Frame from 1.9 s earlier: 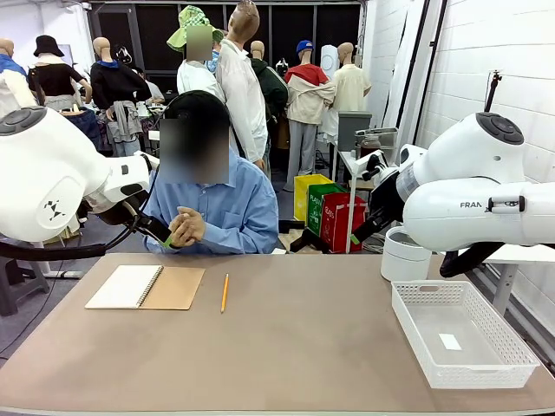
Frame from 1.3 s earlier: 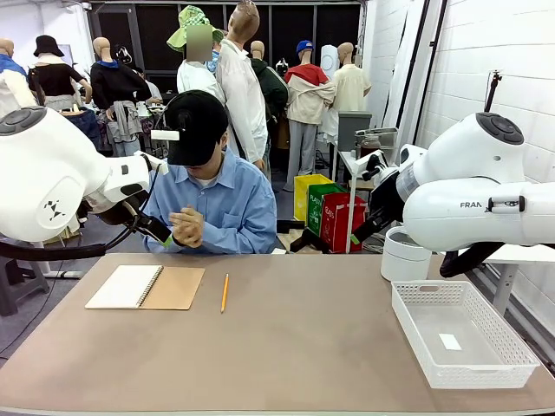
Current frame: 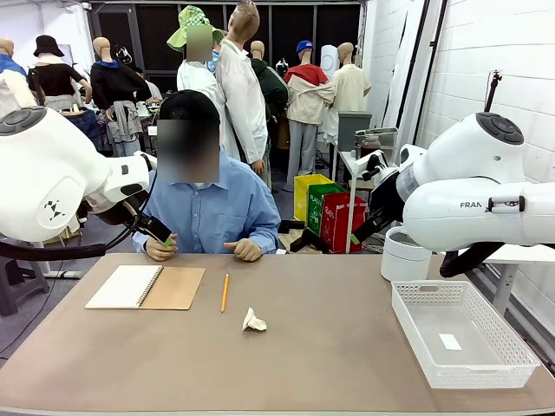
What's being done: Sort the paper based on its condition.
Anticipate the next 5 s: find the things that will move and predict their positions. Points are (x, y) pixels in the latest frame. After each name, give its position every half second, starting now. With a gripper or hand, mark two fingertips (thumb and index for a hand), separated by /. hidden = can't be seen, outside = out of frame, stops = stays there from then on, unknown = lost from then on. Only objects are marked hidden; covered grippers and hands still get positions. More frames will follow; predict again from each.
orange pencil: (225, 293) (225, 293) (190, 273) (147, 248) (103, 223) (105, 263) (113, 277) stops
hand on the left: (176, 235)/(176, 248) (175, 236)/(176, 248) (159, 234)/(159, 244) (138, 232)/(137, 240) (118, 229)/(115, 235) (123, 277)/(120, 284) (130, 291)/(127, 297) stops
hand on the right: (225, 245)/(235, 254) (231, 267)/(224, 273) (209, 270)/(198, 277) (181, 268)/(169, 278) (152, 266)/(140, 278) (151, 272)/(137, 290) (154, 270)/(135, 297) stops
robot's right gripper: (379, 222)/(354, 239) (369, 226)/(345, 244) (331, 237)/(308, 254) (316, 250)/(294, 265) (316, 250)/(294, 266) (309, 259)/(287, 275) (283, 273)/(260, 287) (268, 285)/(247, 301) (266, 300)/(246, 317) (263, 307)/(243, 324) (261, 309)/(241, 326)

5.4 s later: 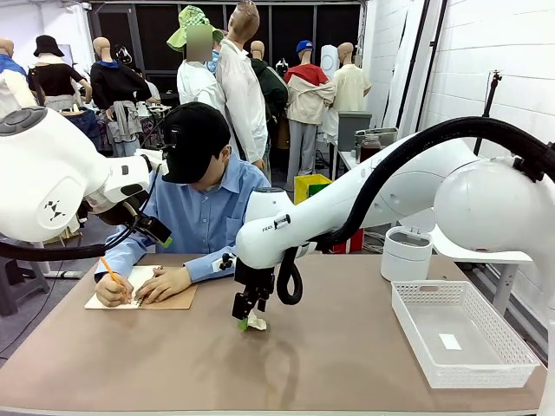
crumpled paper: (254, 321) (254, 321) (255, 321) (254, 323) (257, 313) (280, 283) (320, 253) (339, 241) (342, 240) (367, 225) (387, 221)
orange pencil: (113, 275) (113, 275) (105, 274) (106, 274) (106, 274) (101, 275) (100, 275) stops
hand on the left: (129, 289)/(125, 296) (128, 289)/(124, 295) (121, 289)/(117, 296) (123, 290)/(119, 296) (123, 290)/(119, 296) (121, 291)/(116, 296) (120, 291)/(115, 296) stops
robot's right gripper: (260, 312)/(241, 329) (259, 314)/(240, 330) (258, 317)/(242, 330) (254, 321)/(245, 328) (255, 316)/(247, 323) (275, 282)/(266, 288) (327, 248)/(316, 253) (344, 240)/(331, 244) (346, 239)/(334, 242) (376, 228)/(361, 228) (397, 223)/(382, 221)

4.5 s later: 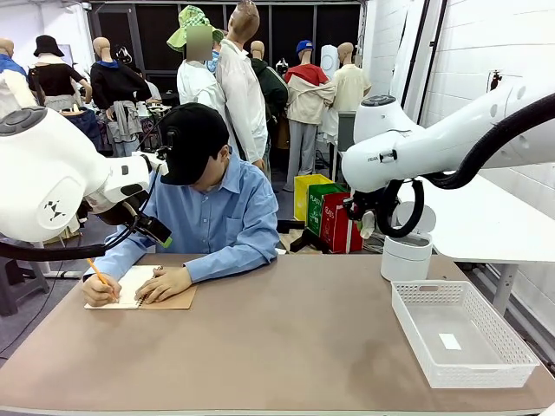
crumpled paper: (367, 225) (387, 221) (397, 227) (403, 232) (405, 233) hidden hidden hidden hidden hidden hidden
robot's right gripper: (376, 228)/(361, 228) (397, 223)/(382, 221) (407, 227)/(393, 224) (414, 234)/(400, 231) (416, 234)/(402, 230) (415, 235)/(400, 231) (423, 232)/(395, 224) (419, 230)/(390, 221) (421, 230)/(392, 222) (421, 230)/(392, 222) (400, 217)/(370, 210)

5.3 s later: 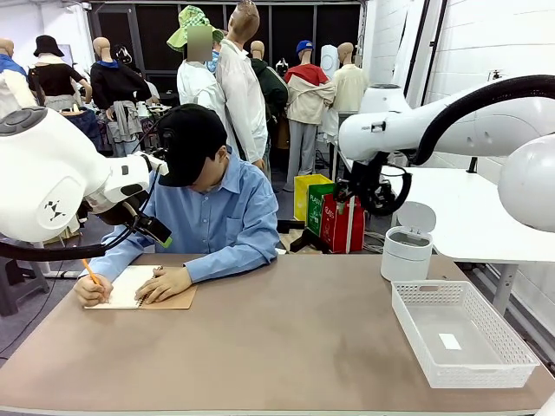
robot's right gripper: (374, 214)/(343, 212) (356, 218)/(328, 224) (354, 222)/(329, 229) (351, 222)/(326, 230) (330, 233)/(308, 243) (329, 229)/(309, 241) (333, 218)/(313, 229) (327, 212)/(308, 222) stops

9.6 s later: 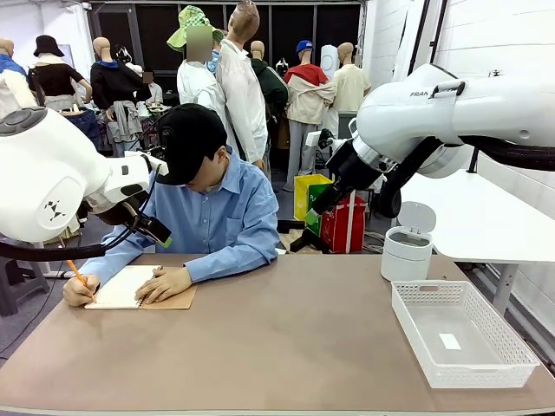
orange pencil: (75, 273) (74, 273) (73, 273) (73, 273) (73, 273) (74, 272) (75, 270) (95, 273) (158, 271) (188, 283) (211, 293)
hand on the left: (92, 292)/(89, 299) (90, 292)/(88, 299) (89, 292)/(87, 299) (89, 292)/(87, 299) (89, 292)/(86, 299) (88, 292)/(86, 299) (85, 290)/(82, 297) (87, 283)/(79, 289) (140, 270)/(134, 278) (136, 283)/(129, 290) (133, 294)/(125, 300)
hand on the right: (154, 270)/(135, 297) (154, 270)/(135, 297) (154, 270)/(135, 297) (154, 270)/(135, 297) (154, 270)/(135, 297) (154, 270)/(135, 297) (154, 270)/(135, 297) (154, 268)/(136, 290) (163, 267)/(166, 272) (191, 274)/(190, 282) (211, 280)/(209, 289)

